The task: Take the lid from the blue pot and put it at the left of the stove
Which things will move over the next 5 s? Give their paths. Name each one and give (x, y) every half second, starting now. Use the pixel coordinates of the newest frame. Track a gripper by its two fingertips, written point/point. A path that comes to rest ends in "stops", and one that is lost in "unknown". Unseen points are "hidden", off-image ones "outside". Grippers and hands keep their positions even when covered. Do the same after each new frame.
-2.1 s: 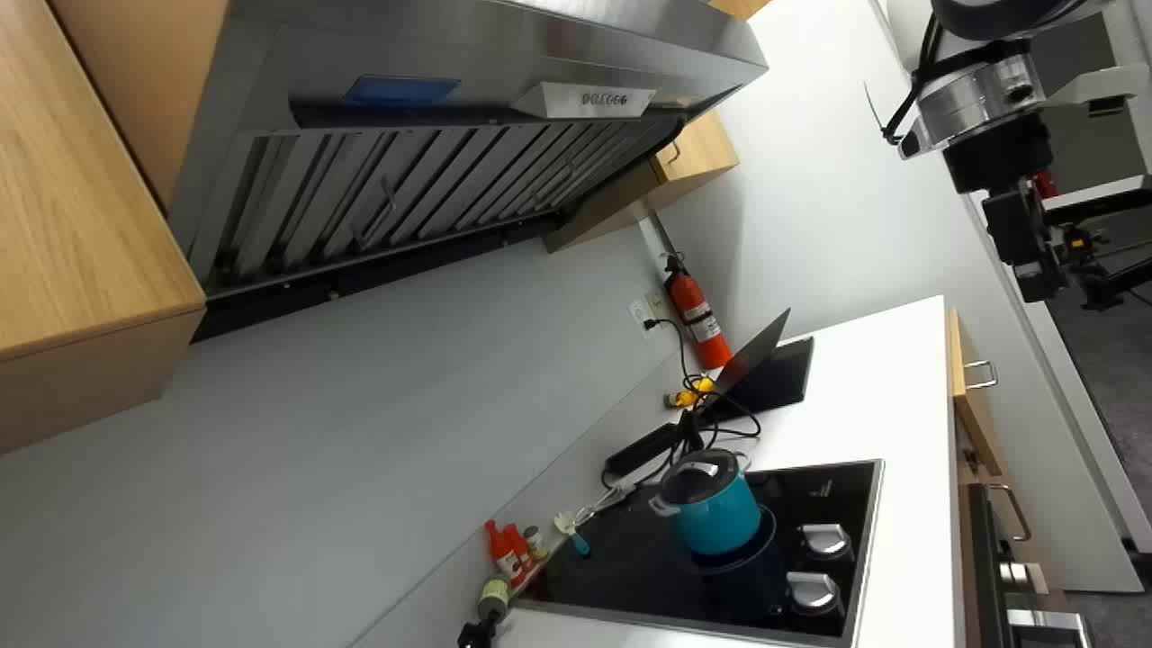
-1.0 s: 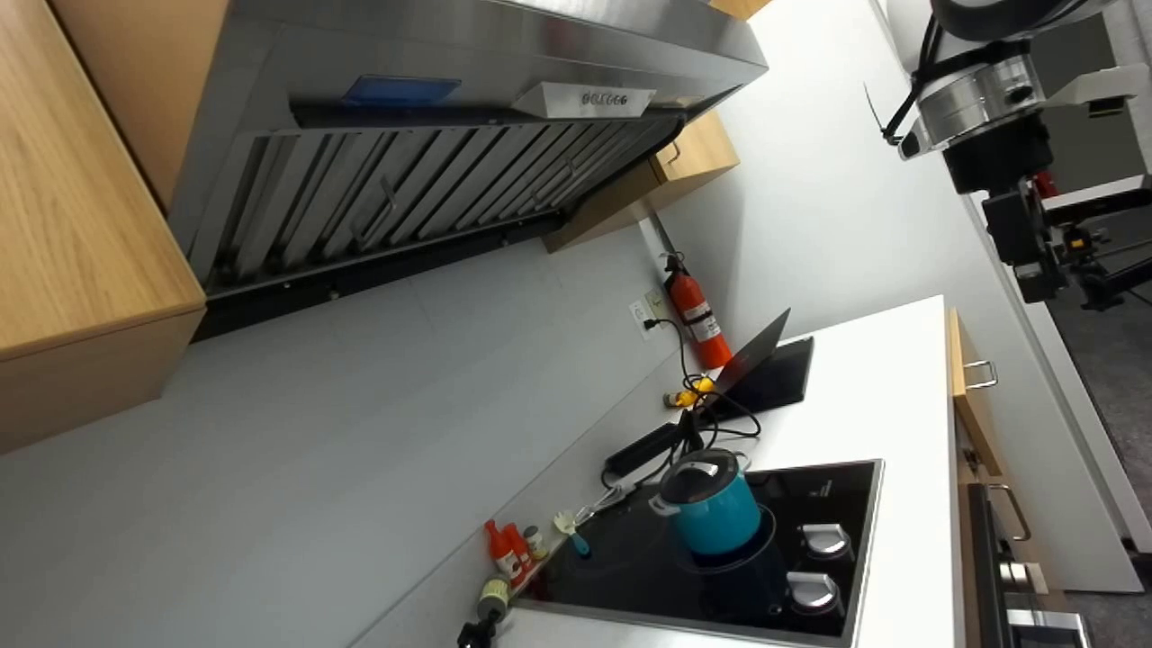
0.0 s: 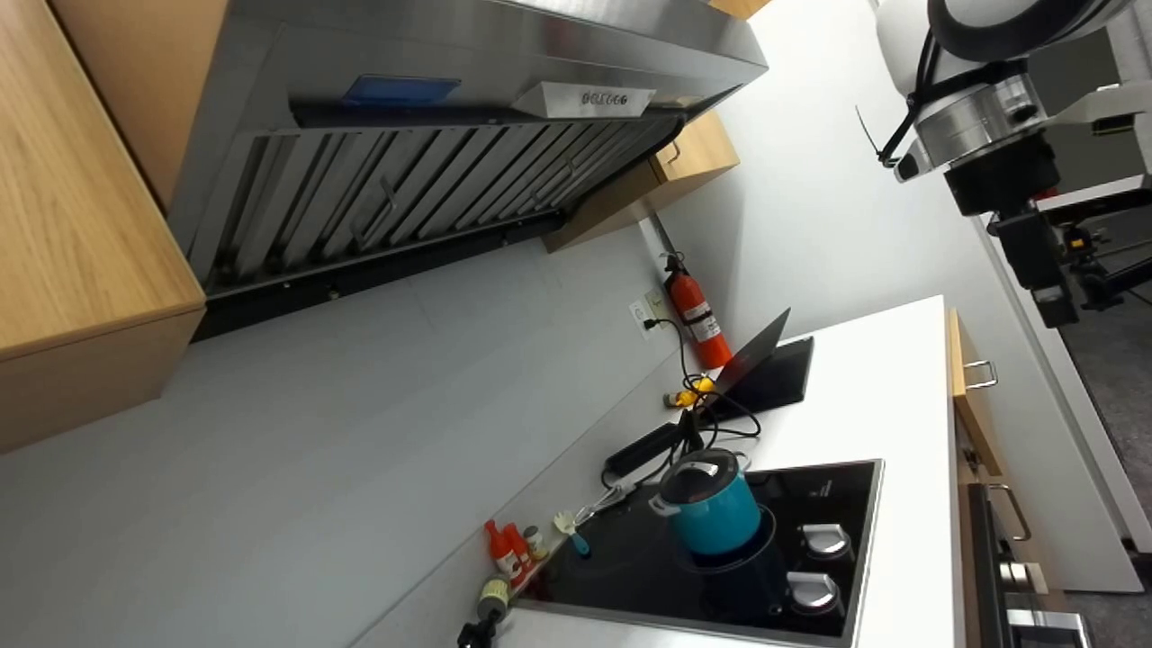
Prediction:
gripper: (1061, 299)/(1063, 322) (1050, 340)/(1076, 369) (994, 368)/(1033, 404) (983, 373)/(1024, 410) (986, 377)/(1027, 414) (948, 401)/(986, 445) (865, 408)/(881, 454) (814, 407)/(809, 450) (811, 408)/(805, 451) (802, 416)/(796, 460) (751, 421)/(739, 465)

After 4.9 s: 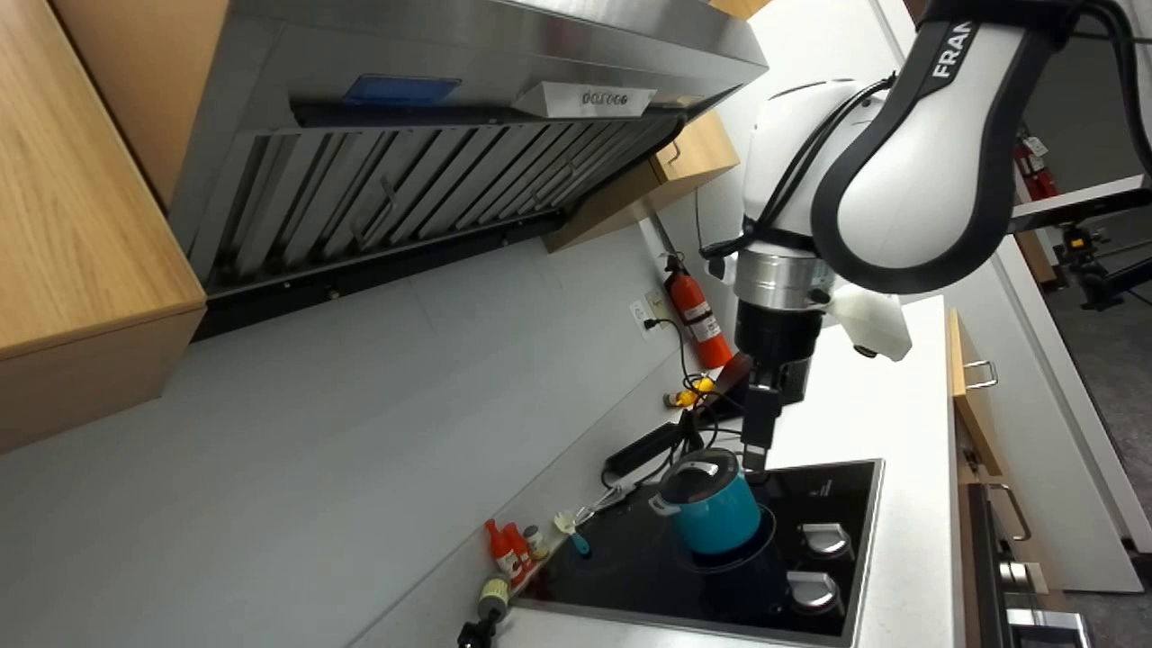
gripper: (764, 422)/(753, 466) (729, 421)/(712, 463) (718, 428)/(698, 468) (703, 435)/(678, 474) (708, 440)/(681, 478) (713, 447)/(686, 486) (706, 453)/(679, 493) (697, 456)/(673, 494) (682, 465)/(672, 480) (680, 464)/(675, 471) (668, 461)/(663, 467)

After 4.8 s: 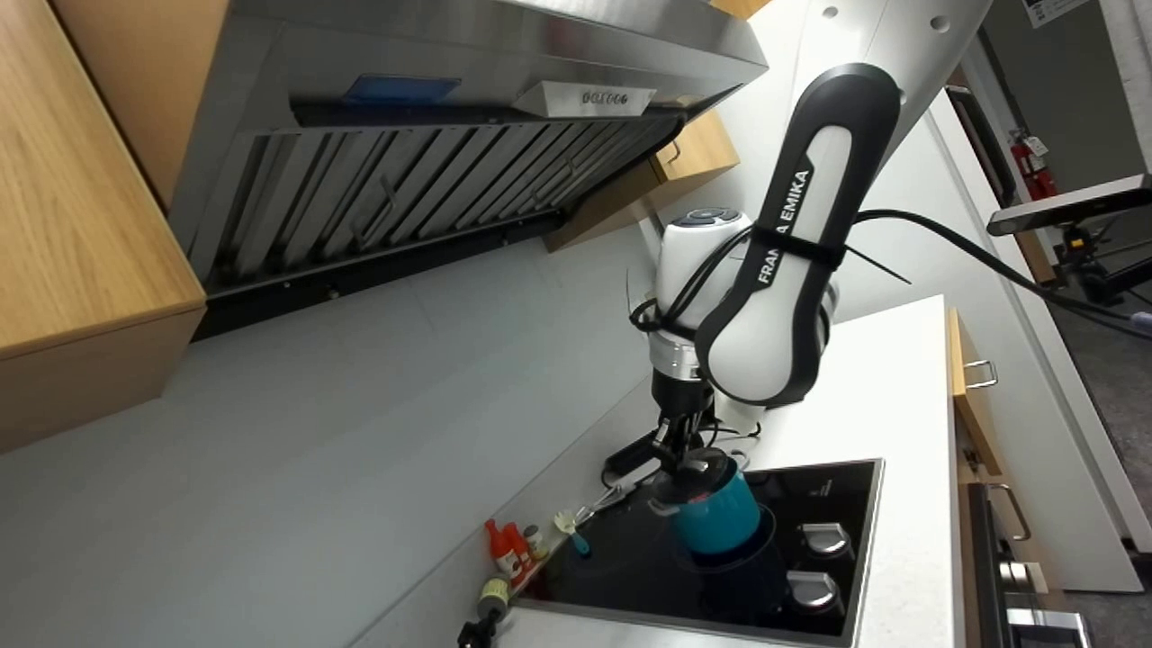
glass pot lid: (693, 475) (675, 468) (677, 502) (687, 573) (705, 609) (720, 637) hidden hidden hidden hidden hidden
gripper: (675, 464)/(670, 471) (659, 455)/(654, 462) (660, 491)/(655, 498) (665, 556)/(661, 566) (679, 594)/(675, 605) (691, 639)/outside outside (703, 625)/outside (703, 575)/(688, 643) (718, 516)/(702, 573) (761, 471)/(748, 521)

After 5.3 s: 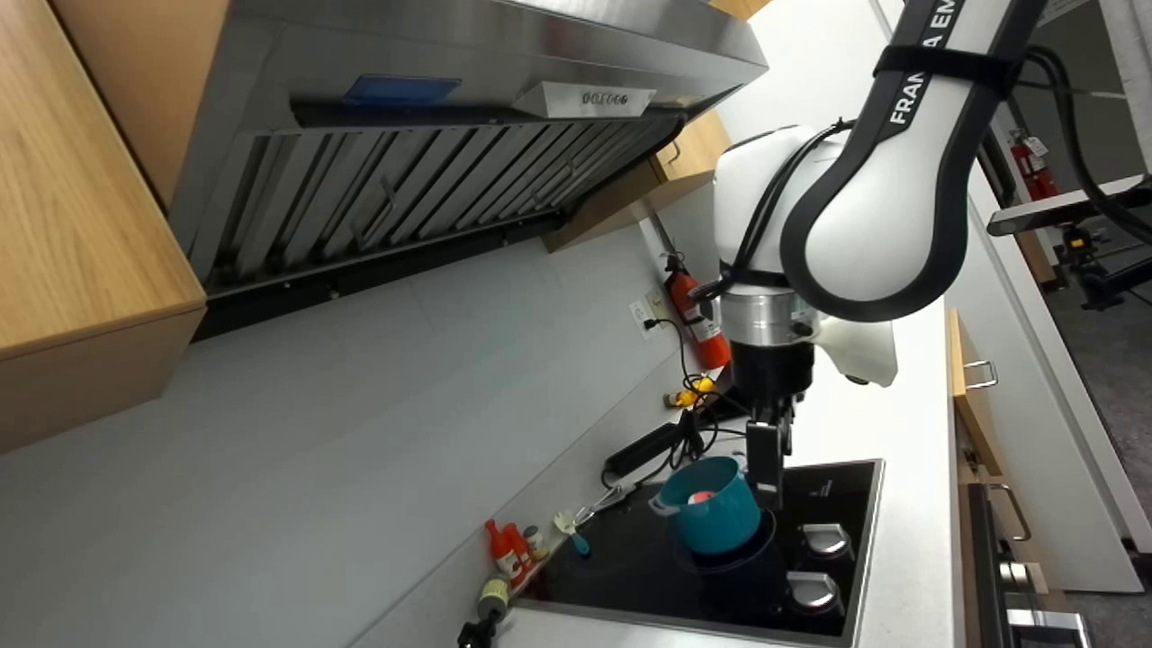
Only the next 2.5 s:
gripper: (782, 455)/(770, 503) (813, 422)/(801, 467) (843, 395)/(829, 436) (862, 373)/(848, 412) (869, 355)/(855, 392) (870, 353)/(857, 390)

